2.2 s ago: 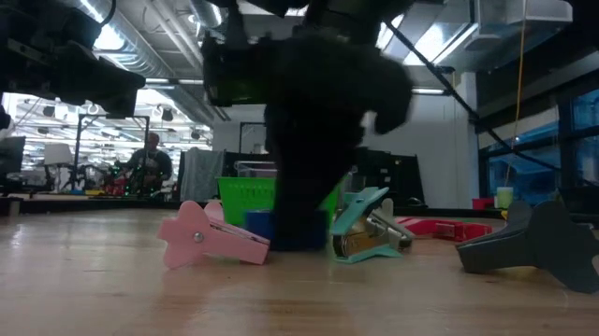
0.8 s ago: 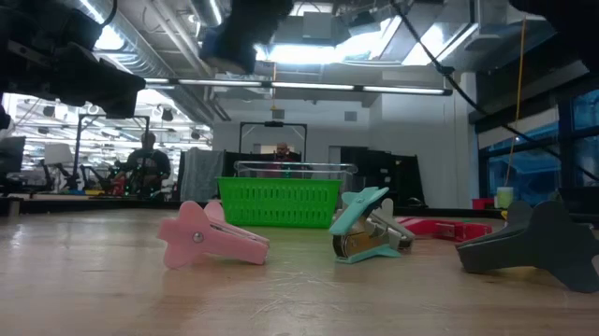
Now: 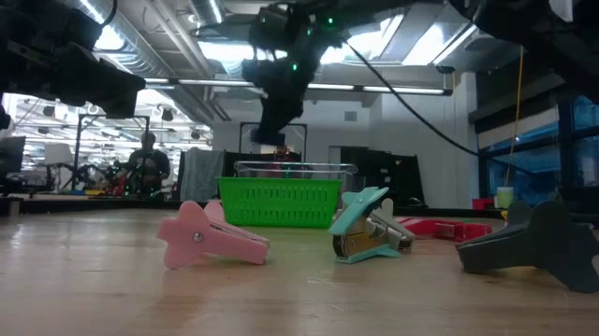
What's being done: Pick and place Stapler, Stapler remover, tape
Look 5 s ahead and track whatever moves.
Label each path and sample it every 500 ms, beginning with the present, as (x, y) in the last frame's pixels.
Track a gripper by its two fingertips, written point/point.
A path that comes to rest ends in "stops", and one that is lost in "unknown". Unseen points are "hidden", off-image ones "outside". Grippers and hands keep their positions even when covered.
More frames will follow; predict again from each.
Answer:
blue tape roll: (268, 137) (275, 172) (272, 176) (271, 178) (271, 178) (271, 178) (271, 178) (271, 178) (271, 178) hidden hidden
robot's right gripper: (260, 144)/(261, 144) (271, 180)/(271, 180) (264, 165)/(266, 165) (255, 128)/(259, 132) (230, 85)/(232, 98) (242, 84)/(239, 102) (227, 33)/(215, 62) outside outside (226, 132)/(210, 126) (235, 230)/(239, 208)

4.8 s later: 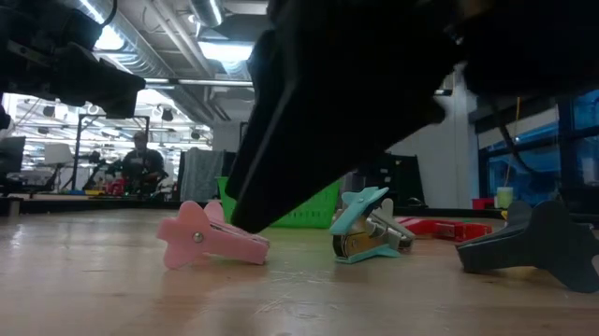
pink staple remover: (212, 236) (210, 235) (204, 231) (202, 228) (203, 228) (203, 228) (203, 228) (203, 228) (201, 228) (218, 225) (234, 183)
robot's right gripper: (241, 224)/(233, 196) (227, 232)/(236, 218) (207, 241)/(221, 226) (210, 242)/(222, 225) (184, 131)/(202, 128) (212, 171)/(229, 170) (197, 173)/(241, 170) (198, 265)/(241, 239) (190, 259)/(226, 242) (208, 257)/(218, 250) (228, 195)/(234, 193)

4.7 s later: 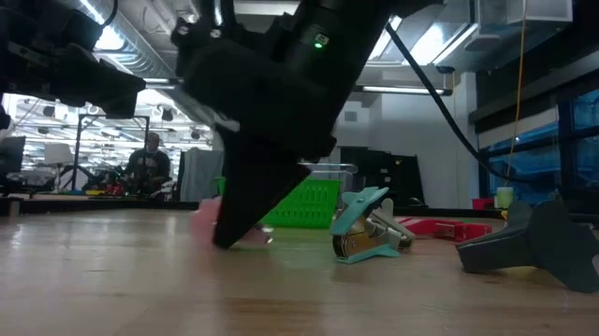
pink staple remover: (229, 223) (238, 156) (244, 94) (253, 101) (253, 150) (263, 166) (274, 170) (283, 172) (288, 173) (284, 205) (284, 205)
robot's right gripper: (221, 239)/(230, 232) (233, 170)/(238, 169) (239, 92)/(241, 95) (250, 111)/(251, 112) (247, 161)/(247, 161) (259, 173)/(259, 173) (273, 178)/(272, 179) (284, 181)/(281, 182) (288, 179)/(285, 182) (293, 179)/(287, 186) (290, 147)/(285, 159)

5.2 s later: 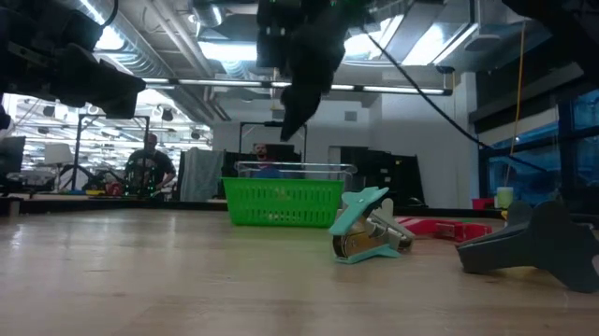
teal staple remover: (363, 228) (363, 228) (363, 228) (363, 228) (366, 228) (373, 229) (351, 190) (289, 89) (241, 20) (245, 73) (264, 114)
robot's right gripper: (288, 123)/(284, 139) (288, 81)/(287, 100) (352, 16)/(323, 59) (377, 39)/(286, 47) (409, 217)/(314, 193) (410, 239)/(345, 223) (385, 231)/(361, 226) (298, 109)/(283, 114) outside (242, 61)/(238, 66) (270, 115)/(269, 117)

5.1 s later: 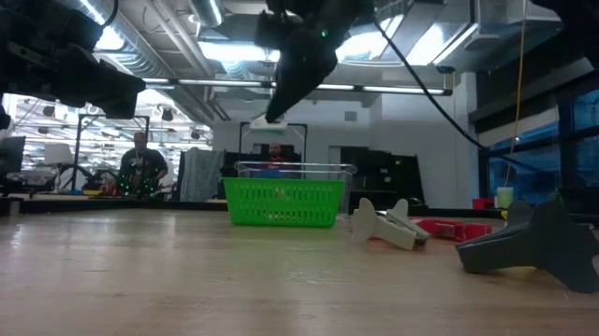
teal staple remover: (269, 122) (275, 161) (295, 198) (306, 212) stops
black staple remover: (533, 245) (533, 245) (533, 245) (533, 245) (533, 245) (533, 245) (541, 246) (555, 248) (561, 248) (548, 245) (518, 234)
robot's right gripper: (268, 121)/(267, 122) (267, 165)/(266, 163) (266, 165)/(265, 164) (272, 103)/(269, 112) (309, 128)/(304, 139) (405, 165)/(397, 179) (481, 229)/(465, 243) (521, 228)/(463, 248) outside/(512, 255) (597, 304)/(523, 276) (553, 289)/(522, 277)

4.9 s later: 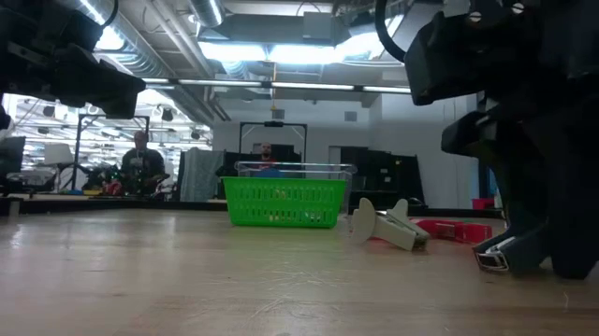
black staple remover: (536, 242) (440, 194) (295, 23) (278, 56) (262, 90) (282, 172) (287, 197) stops
beige staple remover: (388, 226) (388, 226) (388, 226) (388, 226) (388, 226) (388, 226) (388, 226) (388, 226) (388, 226) (383, 226) (374, 227)
robot's right gripper: (561, 293)/(529, 280) (463, 220)/(440, 220) (294, 37)/(288, 58) (234, 21)/(233, 34) (261, 101)/(261, 105) (281, 173)/(281, 173) (281, 174)/(282, 174) (288, 163)/(287, 168) (295, 133)/(293, 145) (326, 117)/(340, 137) (375, 169)/(403, 173)

